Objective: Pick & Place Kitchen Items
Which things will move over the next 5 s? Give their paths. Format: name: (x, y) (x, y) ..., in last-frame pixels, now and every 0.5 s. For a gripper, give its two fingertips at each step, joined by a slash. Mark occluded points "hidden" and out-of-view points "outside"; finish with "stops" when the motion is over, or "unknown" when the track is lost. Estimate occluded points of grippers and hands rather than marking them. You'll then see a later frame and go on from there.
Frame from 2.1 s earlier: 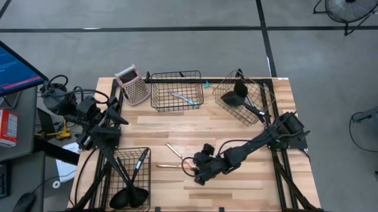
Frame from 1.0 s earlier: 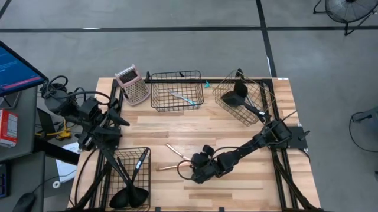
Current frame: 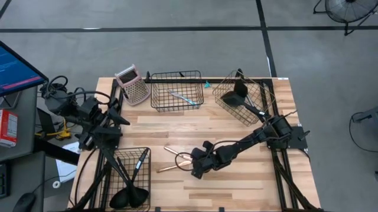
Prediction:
copper table knife: (182, 155) (183, 157) (183, 157) (183, 157) (183, 157) (183, 157) (183, 157) (183, 157) (186, 155) (191, 151) (193, 152)
robot's left gripper: (129, 124)/(122, 134) (133, 122)/(128, 132) (145, 125)/(143, 135) (168, 125)/(166, 135) (176, 129)/(174, 138) (179, 140)/(176, 148) (178, 147)/(174, 155) (177, 148)/(173, 156) (180, 141)/(178, 148) (182, 133)/(181, 139) (184, 135)/(182, 141)
robot's right gripper: (196, 160)/(196, 160) (196, 159)/(196, 159) (194, 160)/(194, 160) (191, 163)/(191, 163) (203, 164)/(203, 164) (203, 164)/(203, 164) (203, 165)/(203, 165) (203, 165)/(203, 165) (204, 165)/(204, 165) (204, 165)/(204, 165) (203, 168)/(203, 168)

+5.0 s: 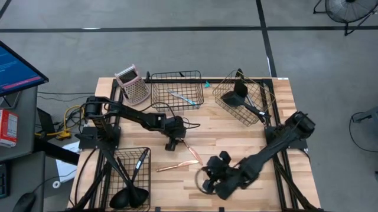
copper table knife: (193, 152) (192, 151) (192, 151) (191, 150) (190, 148) (189, 147) (189, 146) stops
robot's left gripper: (184, 135)/(182, 141) (183, 134)/(182, 141) (183, 135)/(182, 141) (183, 134)/(182, 141) (183, 128)/(182, 135) (182, 130)/(181, 137) (181, 131)/(179, 138) (179, 131)/(178, 138) (180, 132)/(178, 138) (183, 128)/(180, 136) (178, 132)/(175, 141)
robot's right gripper: (202, 168)/(202, 168) (199, 176)/(199, 176) (204, 166)/(204, 166) (208, 162)/(208, 162) (210, 161)/(210, 161) (203, 166)/(203, 166) (199, 166)/(199, 166) (204, 161)/(204, 161) (209, 157)/(209, 157) stops

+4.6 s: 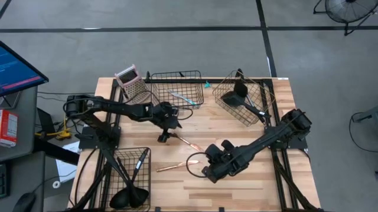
robot's left gripper: (182, 128)/(178, 137) (178, 133)/(175, 141) (180, 134)/(177, 142) (181, 138)/(180, 141) (180, 138)/(180, 139) (180, 137)/(180, 138) (180, 138)/(180, 138) (180, 137)/(180, 137) (179, 137)/(179, 137) (179, 137)/(179, 137) (176, 131)/(175, 137)
robot's right gripper: (209, 157)/(209, 157) (209, 156)/(209, 156) (208, 157)/(208, 157) (208, 157)/(208, 157) (208, 155)/(208, 155) (208, 150)/(208, 150) (199, 143)/(200, 138) (201, 141)/(203, 135) (204, 140)/(206, 134) (202, 143)/(204, 137) (200, 142)/(202, 137)

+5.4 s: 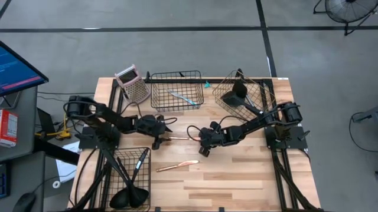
copper table knife: (188, 139) (188, 139) (188, 137) (187, 135) (187, 135) (187, 135) (187, 134) (187, 134) (185, 133) (182, 132) (179, 125)
robot's left gripper: (172, 133)/(171, 140) (172, 136)/(172, 140) (172, 136)/(172, 137) (172, 136)/(172, 136) (172, 136)/(172, 136) (172, 136)/(172, 136) (172, 136)/(172, 136) (172, 136)/(172, 138) (171, 134)/(171, 134) (169, 132)/(169, 132) (165, 127)/(165, 127)
robot's right gripper: (199, 141)/(202, 136) (199, 140)/(201, 136) (196, 139)/(198, 135) (196, 138)/(198, 134) (198, 138)/(198, 133) (199, 140)/(199, 132) (202, 133)/(203, 132) (201, 133)/(201, 133) (198, 133)/(198, 133) (194, 133)/(194, 133) (189, 126)/(189, 126)

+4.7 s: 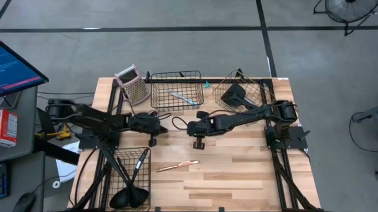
copper table knife: (180, 131) (178, 121) (175, 107) (175, 96) (175, 93) (177, 94) (178, 95) (177, 96) stops
robot's left gripper: (168, 130)/(168, 130) (164, 124)/(164, 124) (162, 111)/(162, 111) (160, 94)/(160, 94) (162, 92)/(164, 95) (160, 88)/(164, 94) (155, 83)/(159, 89) (155, 83)/(159, 89) (156, 84)/(159, 90) (156, 92)/(158, 99) (158, 97)/(159, 104)
robot's right gripper: (193, 131)/(193, 131) (188, 122)/(188, 122) (186, 106)/(186, 106) (185, 90)/(185, 90) (184, 91)/(184, 91) (188, 89)/(188, 89) (190, 91)/(190, 91) (189, 96)/(189, 96) (184, 97)/(186, 91) (194, 129)/(194, 123) (177, 166)/(177, 159)

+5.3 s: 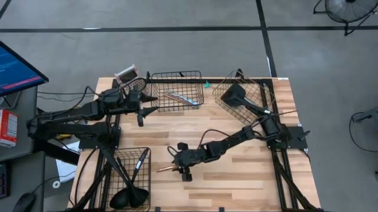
copper table knife: (178, 165) (178, 163) (172, 147) (174, 144) (174, 144) (174, 144) (174, 143) stops
robot's left gripper: (158, 99)/(160, 106) (158, 99)/(160, 107) (158, 100)/(159, 107) (157, 104)/(158, 111) (157, 104)/(158, 111) (157, 104)/(158, 111) (157, 104)/(158, 111) (156, 108)/(157, 115) (153, 124)/(154, 130) (153, 128)/(153, 136) (154, 131)/(154, 138)
robot's right gripper: (173, 171)/(173, 164) (178, 161)/(179, 156) (174, 144)/(175, 141) (175, 134)/(177, 132) (166, 137)/(166, 137) (167, 149)/(167, 149) (166, 144)/(166, 144) (166, 141)/(166, 141) (160, 135)/(160, 135) (163, 127)/(163, 127) (165, 144)/(165, 144)

